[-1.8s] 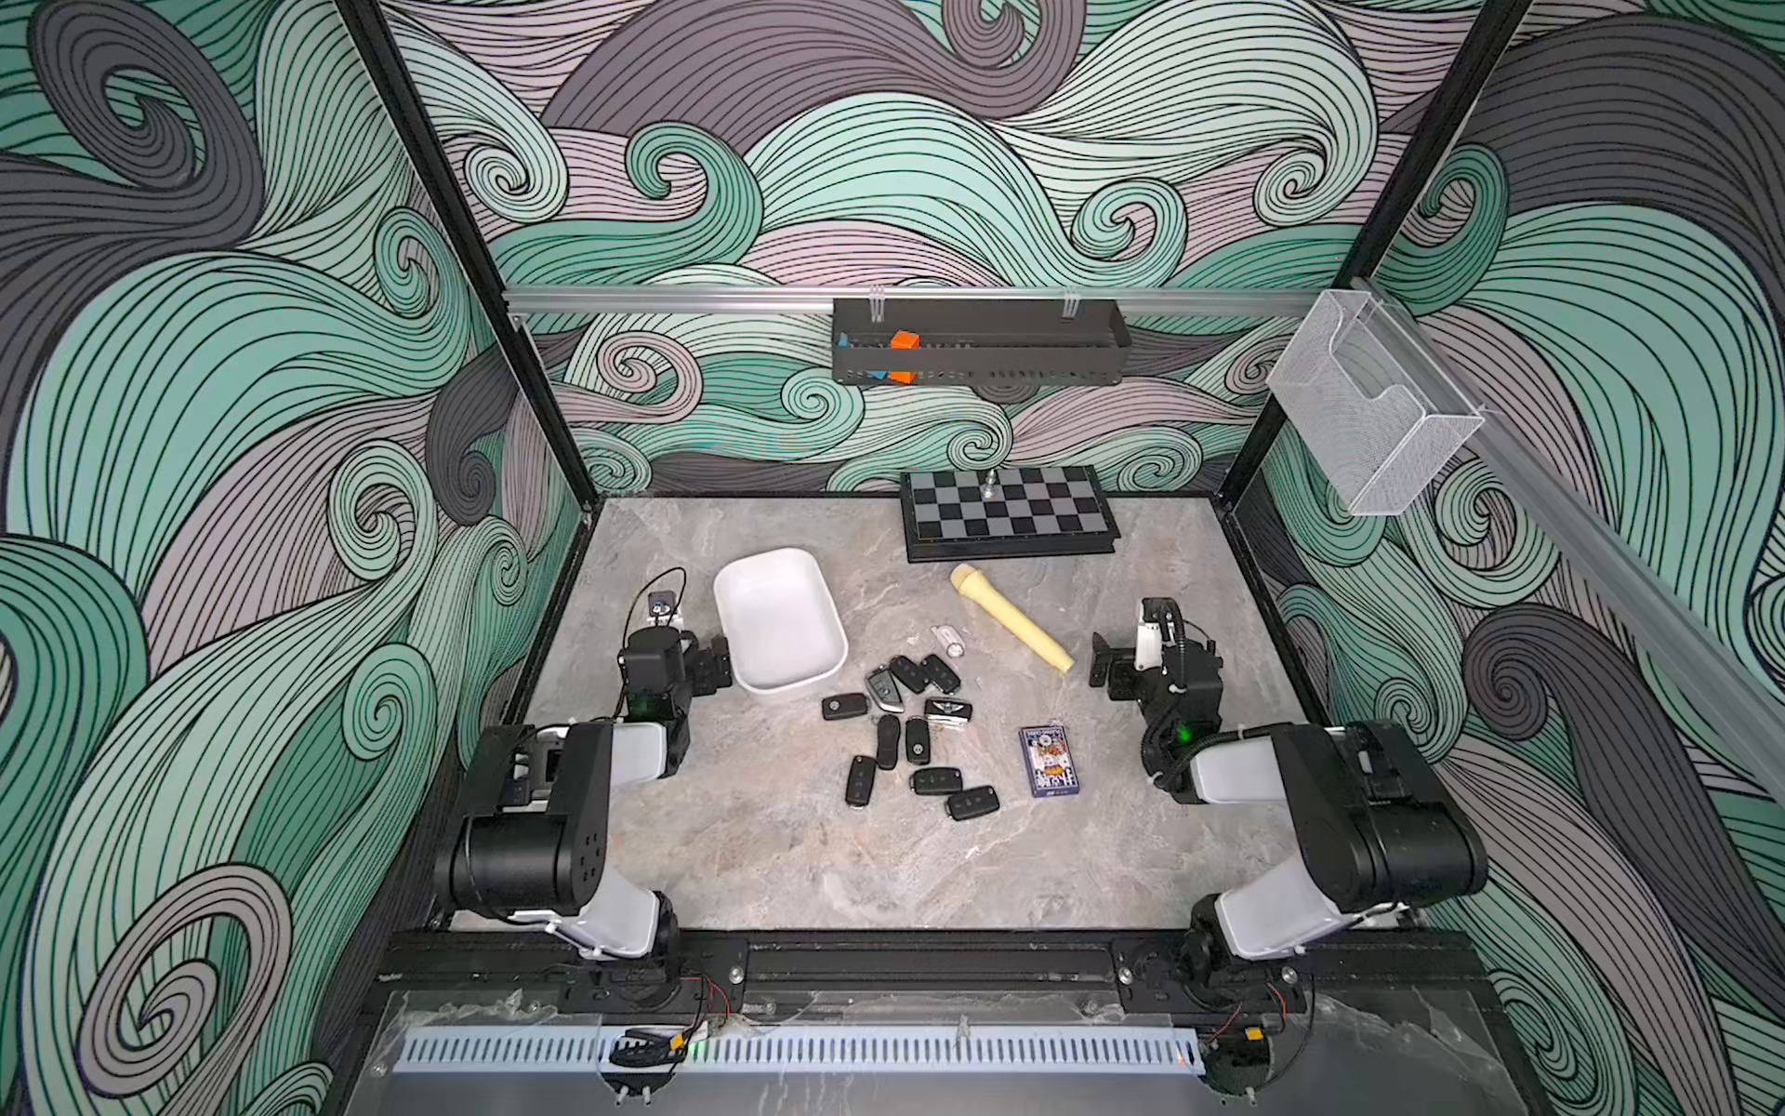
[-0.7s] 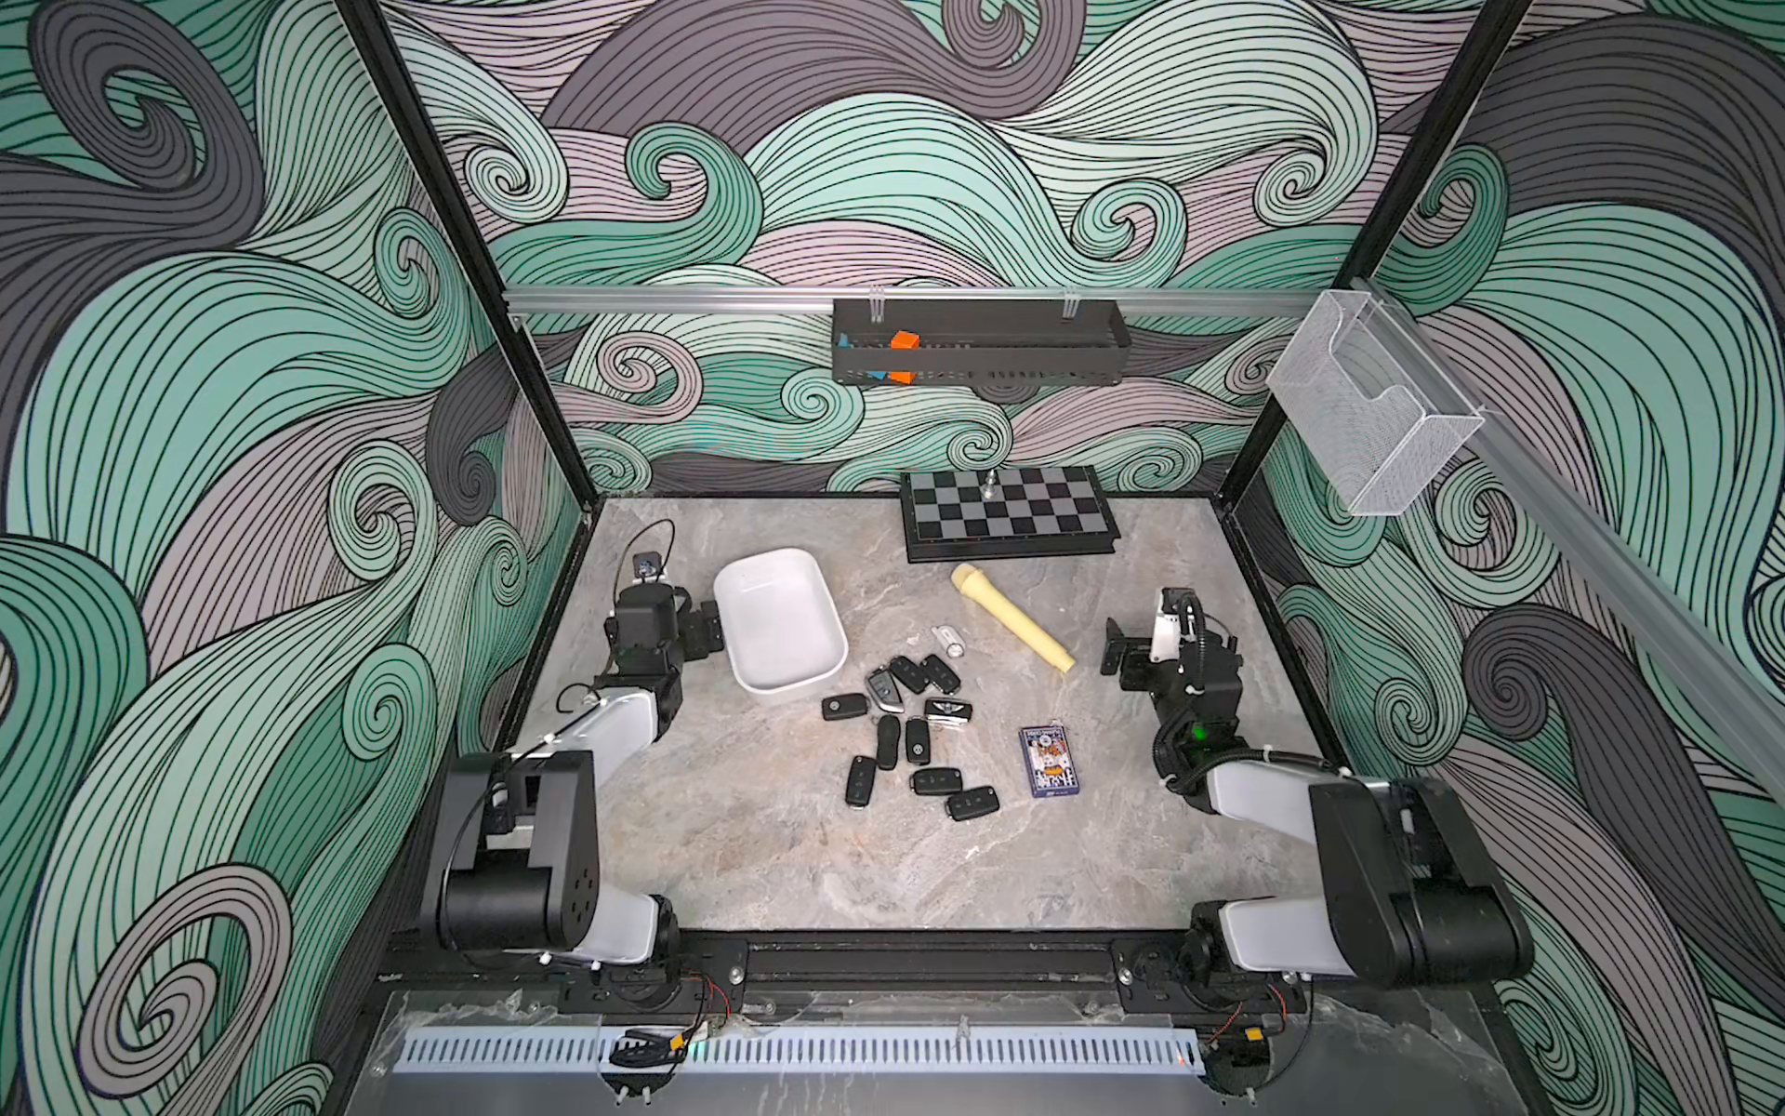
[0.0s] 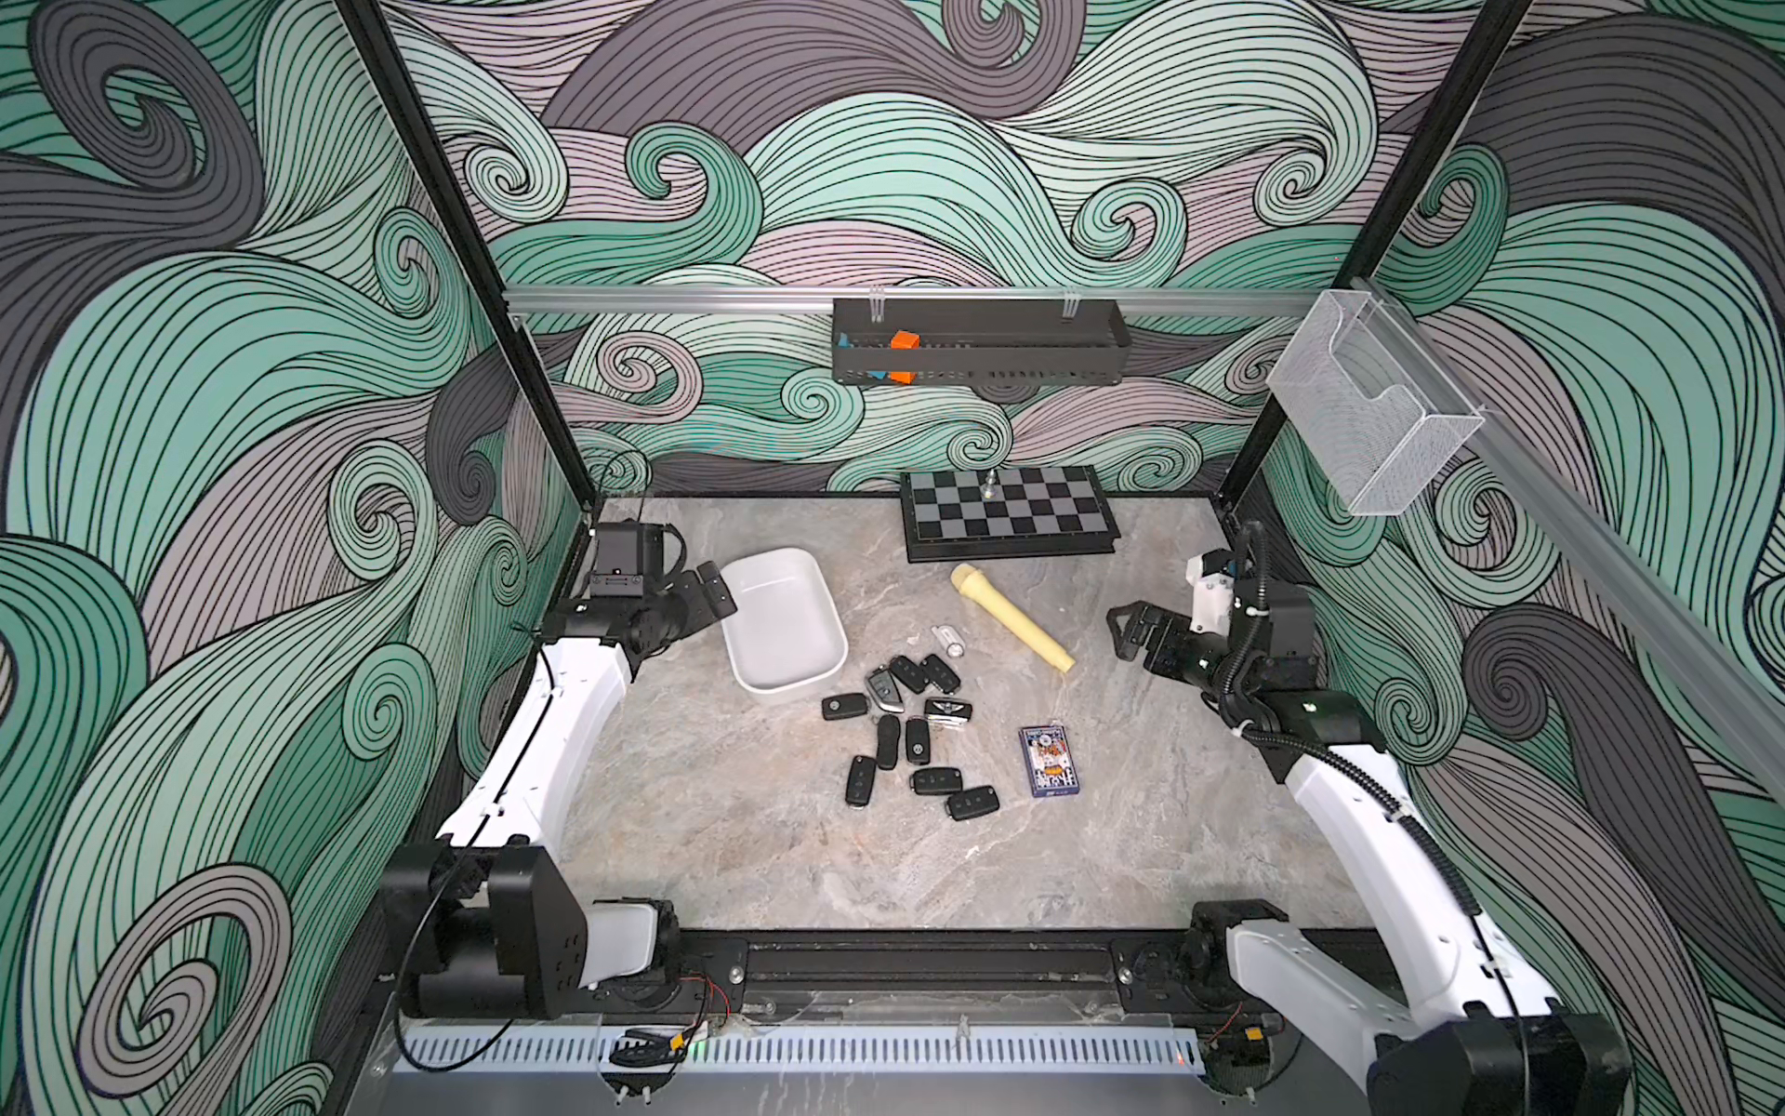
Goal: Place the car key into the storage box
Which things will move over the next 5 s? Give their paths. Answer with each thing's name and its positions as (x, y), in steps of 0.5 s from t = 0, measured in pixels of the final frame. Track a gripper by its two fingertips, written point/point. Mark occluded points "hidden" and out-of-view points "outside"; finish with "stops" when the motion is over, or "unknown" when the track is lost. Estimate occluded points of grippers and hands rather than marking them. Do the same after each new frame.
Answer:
left gripper: (733, 611)/(714, 564) (866, 631)/(854, 583) (889, 683)/(941, 667) (894, 693)/(957, 686) (892, 695)/(954, 686) (882, 697)/(947, 681) (880, 690)/(939, 671) (886, 681)/(933, 666) stops
right gripper: (1118, 656)/(1113, 611) (1096, 727)/(1081, 685) (1082, 743)/(1063, 704) stops

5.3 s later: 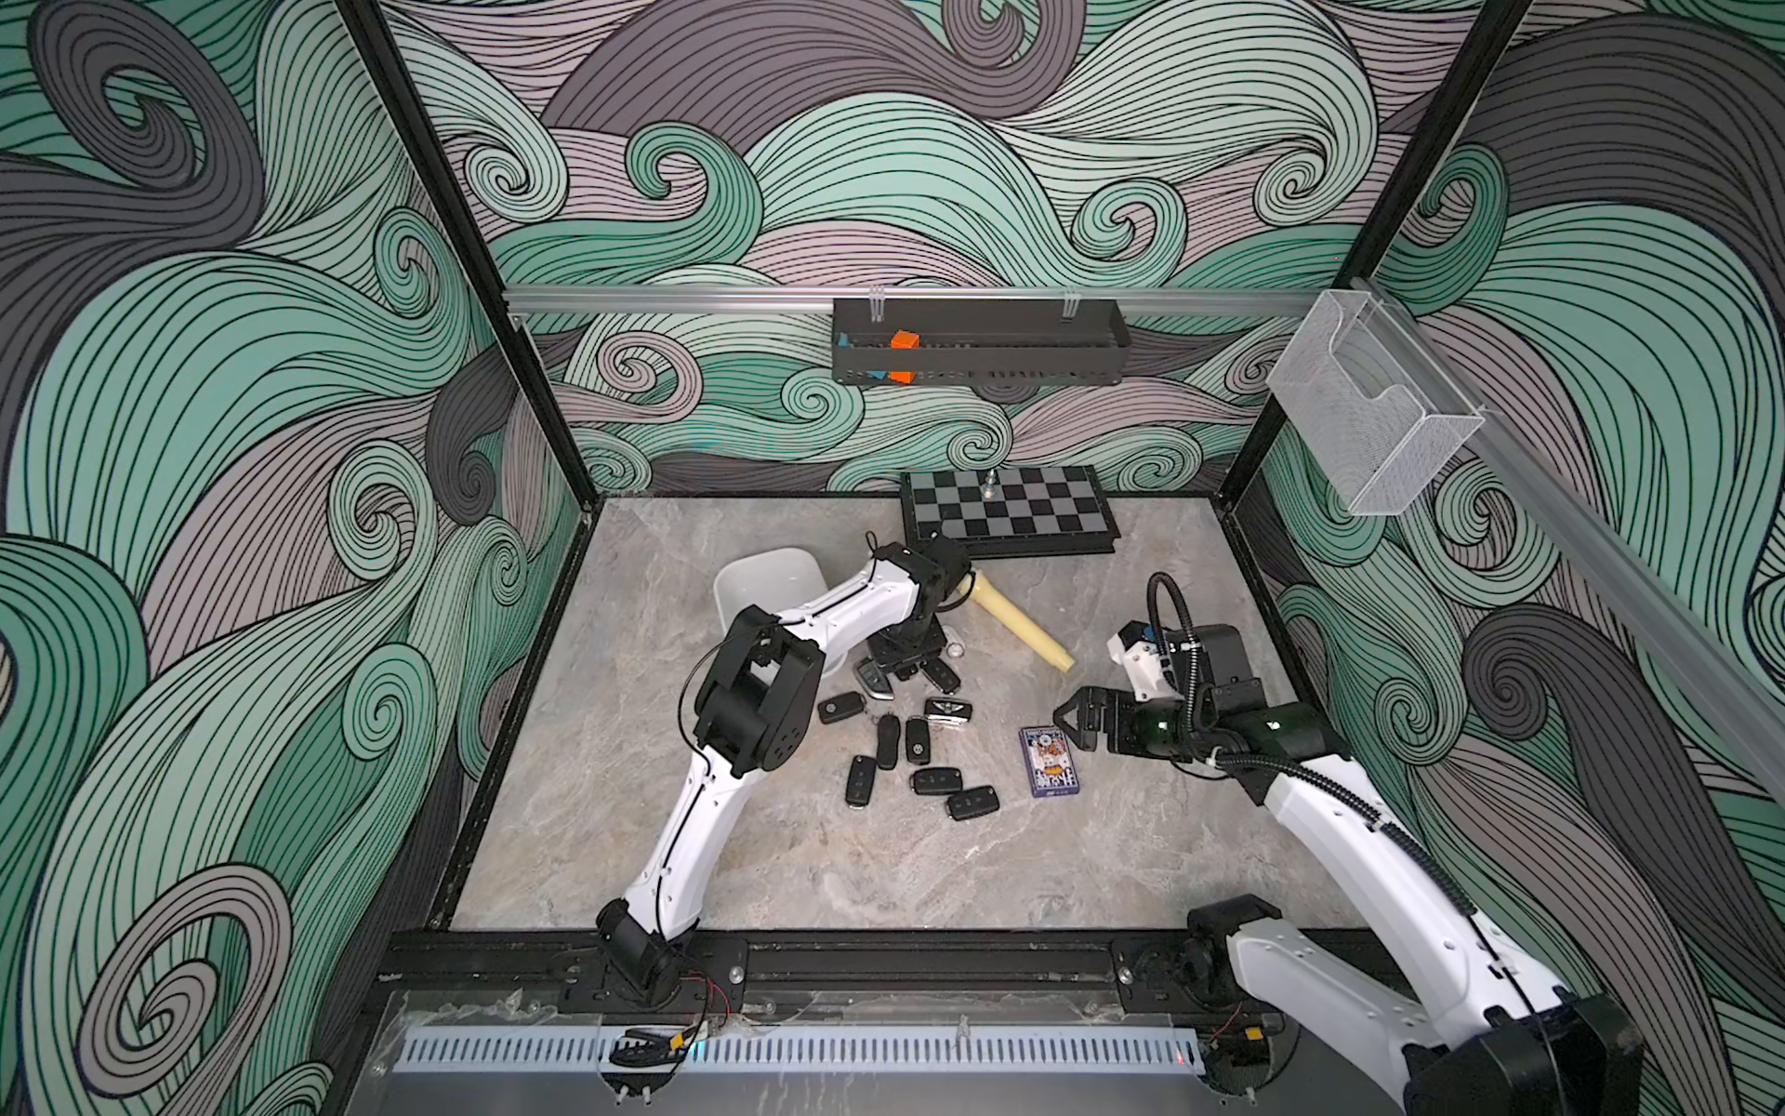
black car key: (904, 667) (901, 664) (904, 644) hidden hidden hidden (743, 612) stops
left gripper: (890, 675)/(920, 664) (890, 672)/(915, 658) (890, 653)/(918, 639) (850, 622)/(877, 610) (780, 615)/(805, 604) (745, 617)/(770, 604) (731, 619)/(758, 605) (723, 617)/(765, 601) (714, 647)/(778, 622) (746, 718)/(811, 694) (777, 732)/(838, 721)
right gripper: (1074, 748)/(1054, 709) (1074, 748)/(1054, 709) (1065, 739)/(1046, 703) (1042, 740)/(1021, 708) (1023, 737)/(1001, 706) (1015, 738)/(994, 709) (1012, 739)/(993, 711) (1013, 737)/(994, 708) (1018, 736)/(997, 705) (1021, 751)/(997, 720) (1022, 756)/(997, 727)

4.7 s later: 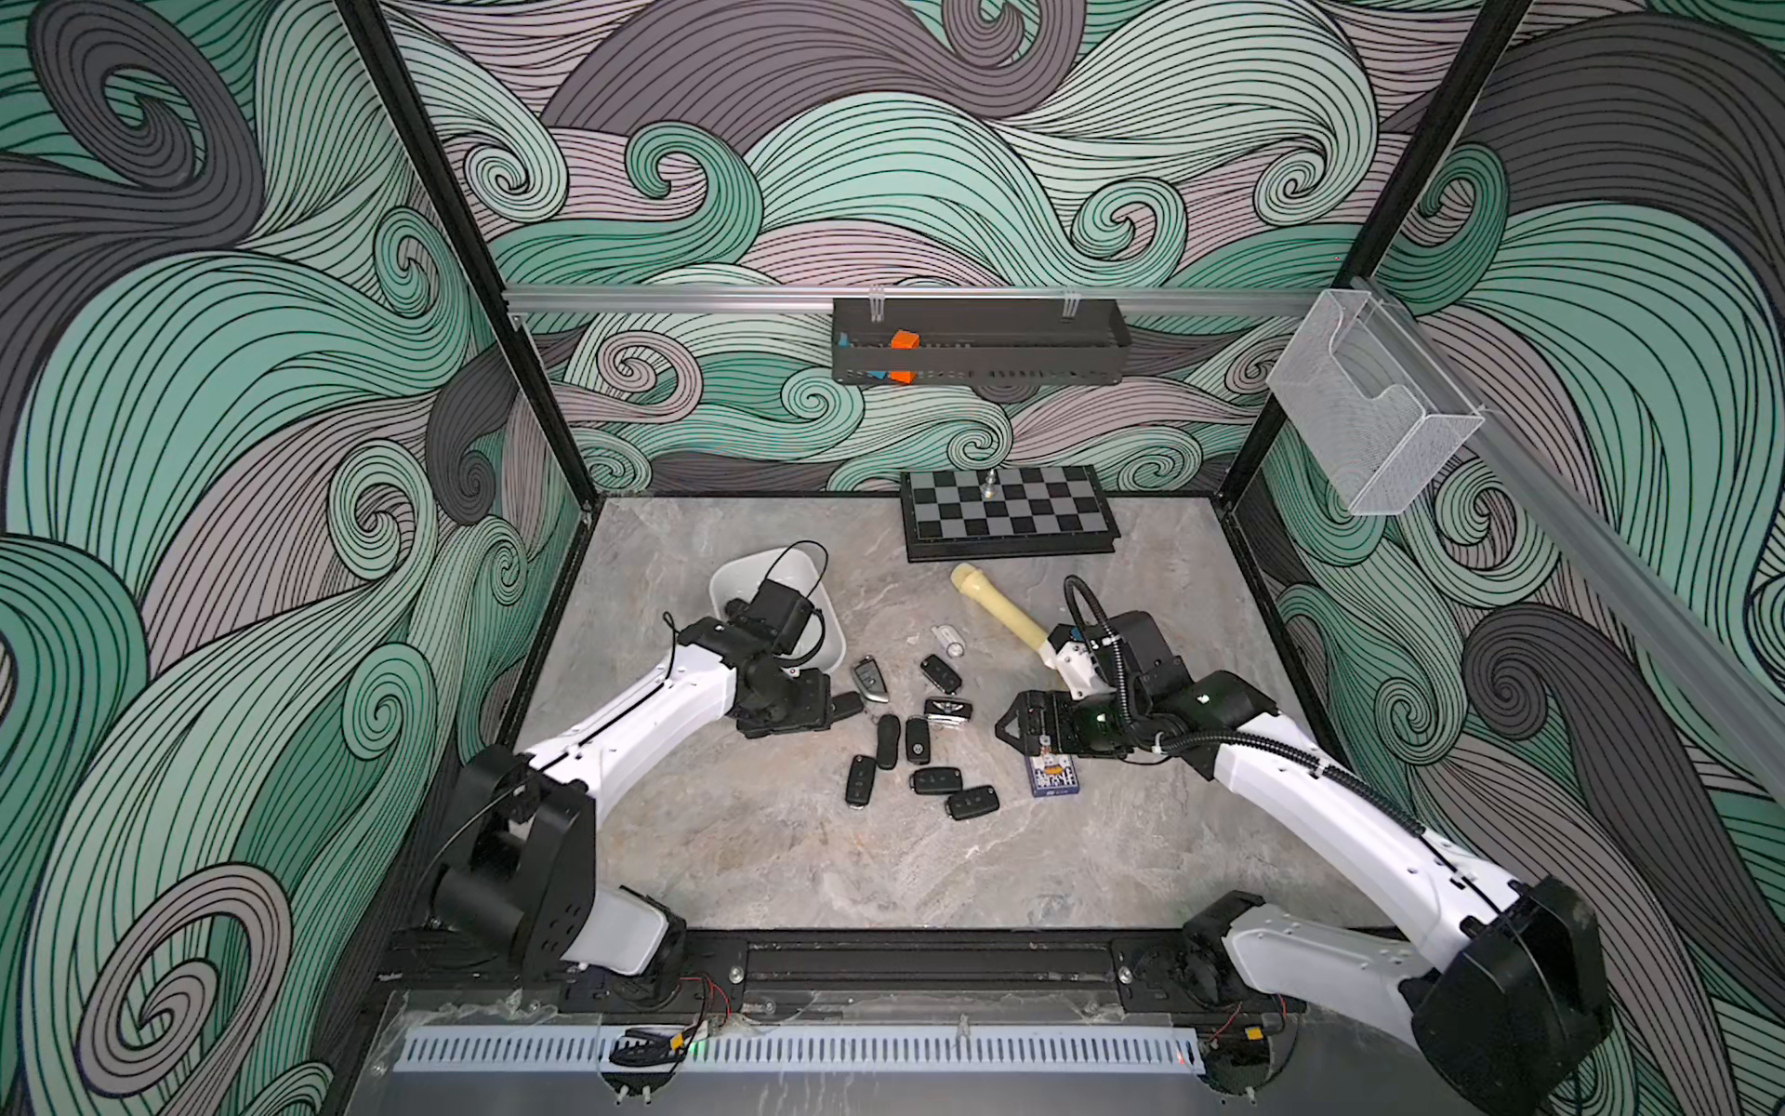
black car key: (839, 706) hidden (837, 709) (837, 709) (837, 709) hidden hidden (784, 586) stops
left gripper: (764, 737)/(828, 717) (786, 729)/(844, 723) (798, 719)/(852, 720) (810, 709)/(852, 712) (820, 707)/(851, 710) (826, 671)/(854, 673) (799, 615)/(826, 611) (771, 593)/(799, 584) stops

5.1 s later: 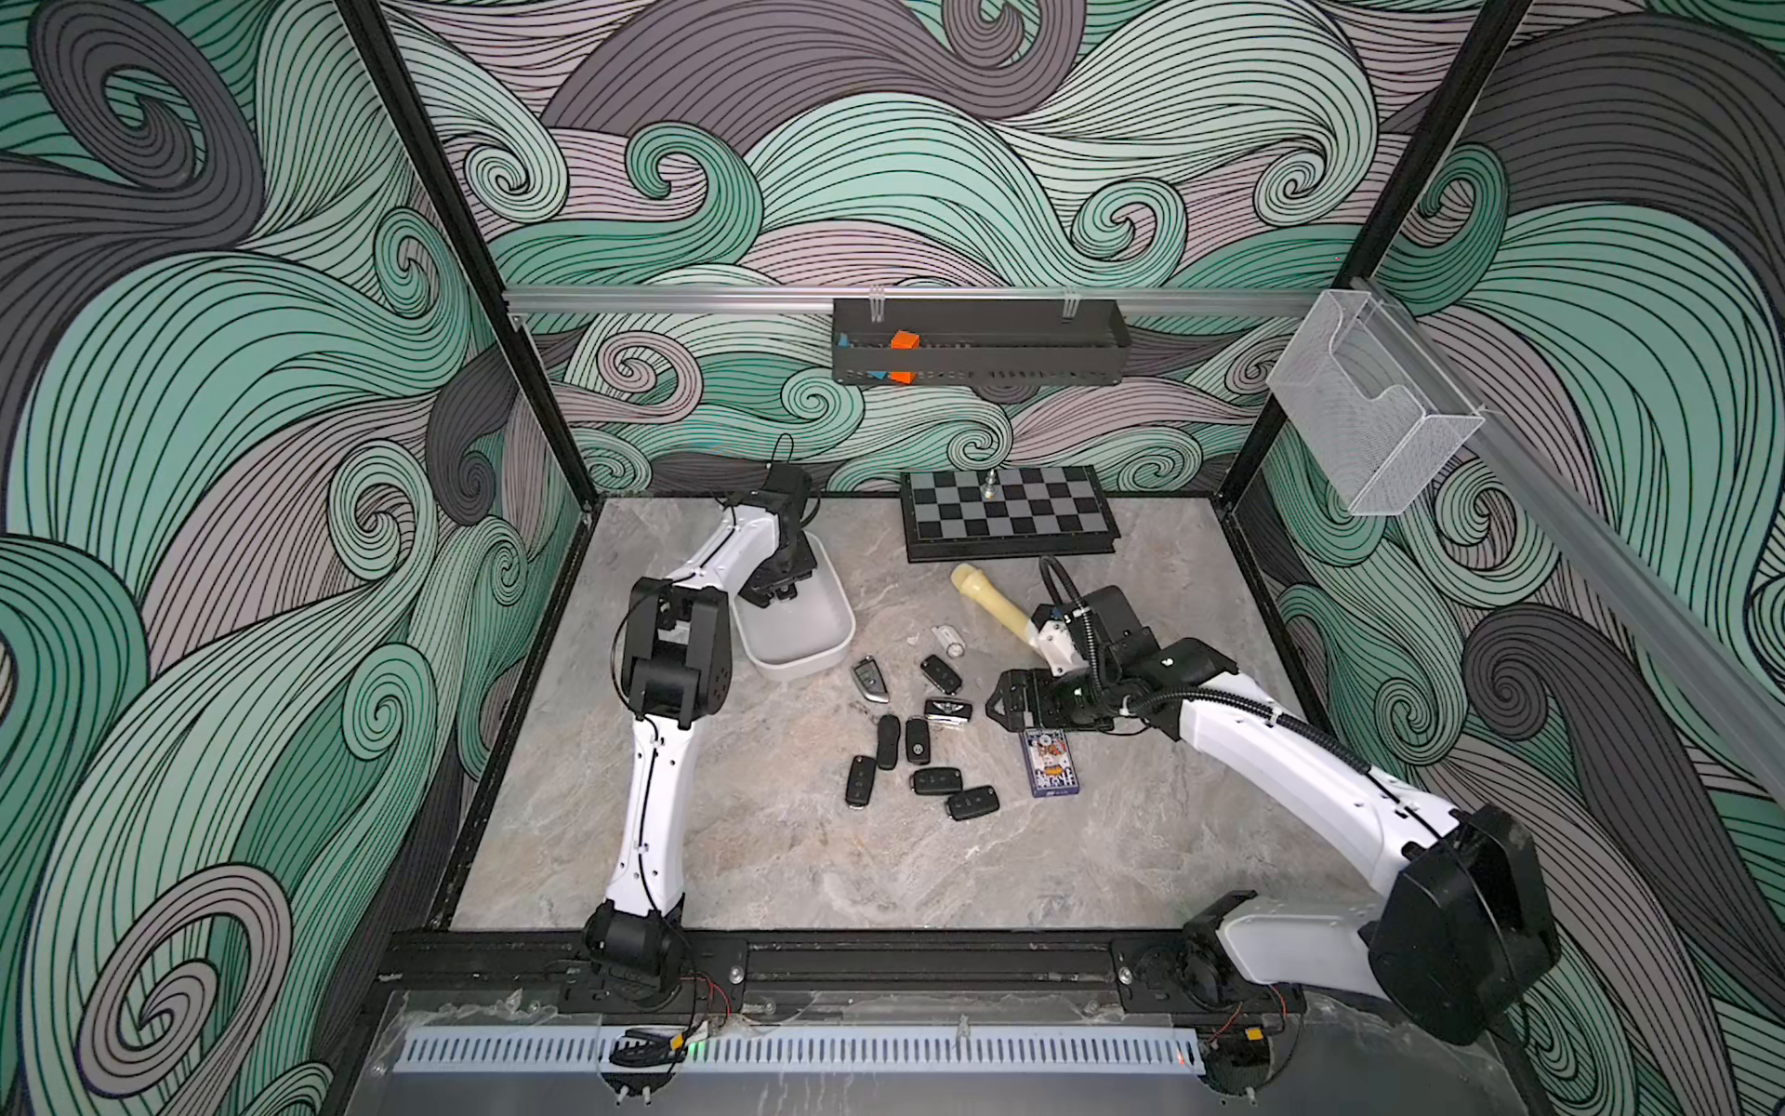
white storage box: (789, 600) (787, 606) (782, 623) (776, 641) (774, 659) (773, 675) stops
black car key: (756, 594) (756, 594) hidden hidden hidden hidden hidden (739, 656) stops
black car key: (784, 586) (786, 586) hidden hidden hidden hidden (778, 650) stops
left gripper: (767, 597)/(800, 586) (760, 617)/(800, 603) (754, 658)/(799, 645) (748, 700)/(798, 686) (733, 709)/(805, 679) (712, 716)/(805, 667) (670, 734)/(755, 661) (650, 751)/(720, 665) stops
right gripper: (1010, 734)/(987, 706) (1011, 737)/(988, 709) (1014, 748)/(990, 718) (1018, 758)/(993, 728) (975, 739)/(948, 711) (924, 717)/(895, 690) (888, 702)/(854, 672) (887, 692)/(850, 674) (886, 686)/(851, 679) (884, 675)/(856, 684) (880, 654)/(852, 663)

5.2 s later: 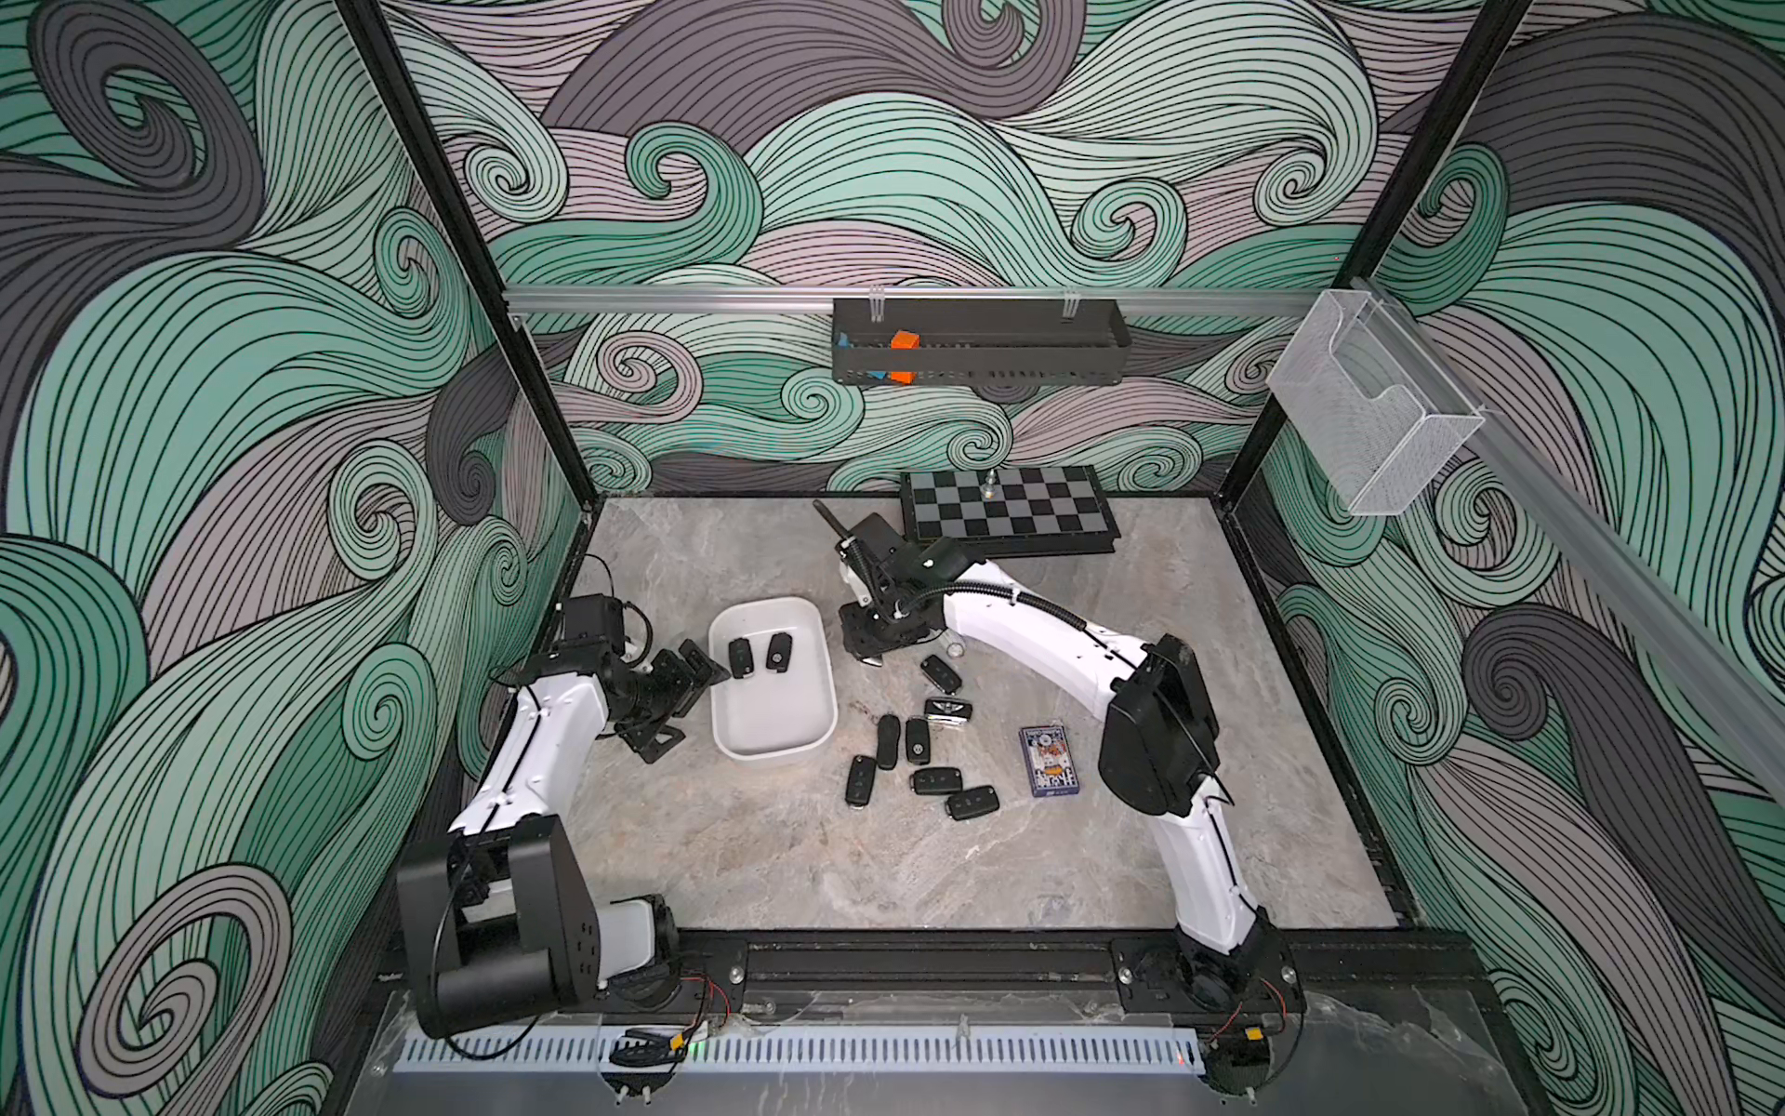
white storage box: (773, 675) (773, 675) (780, 675) (794, 675) (800, 674) (806, 672) (808, 671) (812, 668) (819, 665) stops
black car key: (739, 656) (739, 656) (746, 657) (757, 658) (759, 658) (761, 658) (761, 658) (764, 655) (775, 649) (789, 643) (792, 642)
black car key: (778, 650) (778, 650) (784, 650) (792, 650) (792, 648) (792, 647) (794, 646) (798, 643) (809, 640) (825, 637) (828, 636)
silver and black car key: (865, 647) (810, 650) (811, 665) (823, 662) (824, 663) (826, 664) (824, 661) (829, 660) (838, 658) (851, 658) (853, 658)
left gripper: (653, 759)/(717, 667) (657, 756)/(717, 663) (658, 756)/(718, 661) (659, 756)/(720, 661) (662, 754)/(721, 661) (664, 753)/(722, 661) (688, 727)/(740, 642) (711, 692)/(765, 617) (716, 679)/(774, 607) (703, 680)/(766, 610) (688, 723)/(759, 650)
right gripper: (879, 644)/(851, 653) (824, 647)/(796, 656) (825, 662)/(797, 670) (838, 658)/(807, 667) (842, 658)/(804, 668) (845, 658)/(800, 670) (893, 640)/(840, 642) (952, 685)/(912, 661) (965, 699)/(929, 670) (965, 656)/(920, 649) (965, 640)/(921, 646)

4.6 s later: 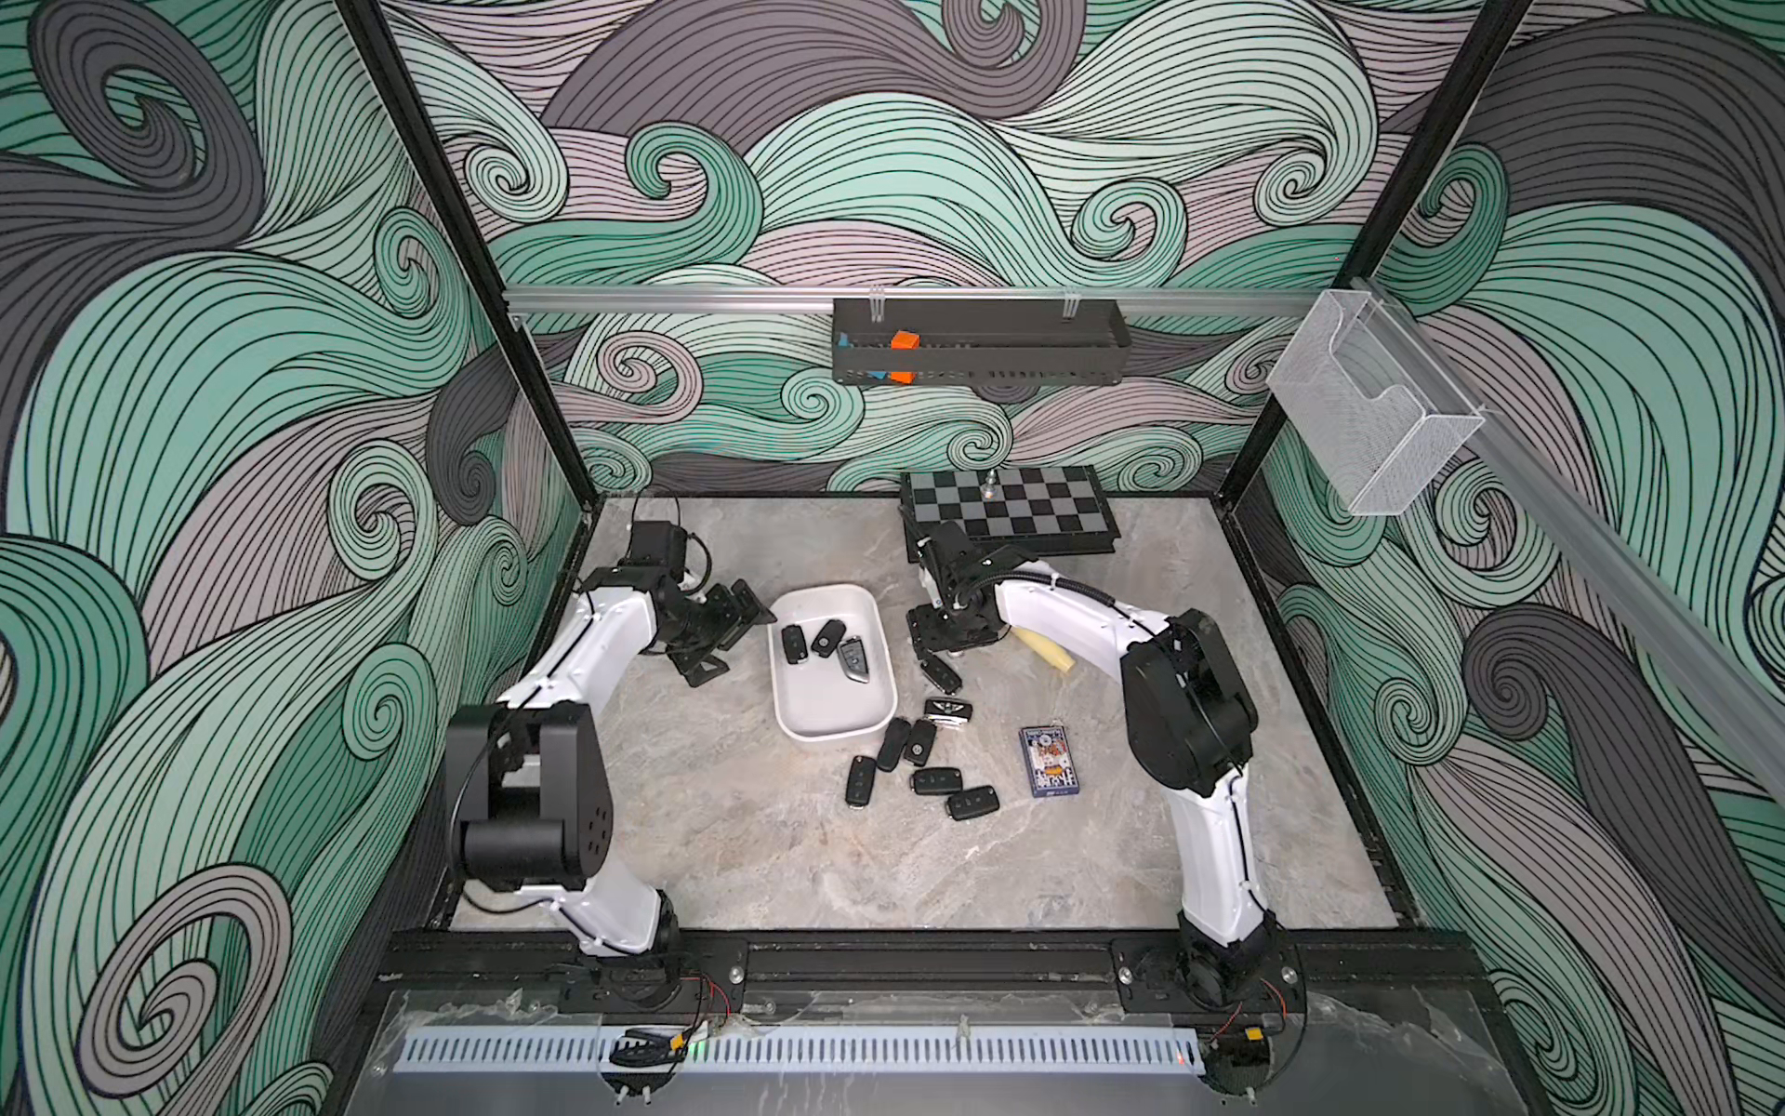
white car key: (948, 642) (948, 642) (948, 642) hidden hidden hidden hidden hidden (848, 706) stops
left gripper: (700, 681)/(764, 611) (685, 734)/(758, 659) (679, 750)/(756, 672) (678, 755)/(755, 677) (678, 762)/(753, 684) (678, 760)/(755, 686) (670, 762)/(751, 688) (664, 764)/(748, 689) (666, 767)/(752, 694) (684, 774)/(775, 709) (722, 792)/(804, 743)
right gripper: (965, 647)/(918, 644) (965, 638)/(922, 647) (963, 636)/(930, 649) (966, 631)/(938, 644) (970, 617)/(942, 628) (925, 633)/(897, 641) (875, 685)/(847, 693) (863, 706)/(835, 714) (873, 695)/(825, 705) (912, 703)/(859, 709) (961, 752)/(913, 750)

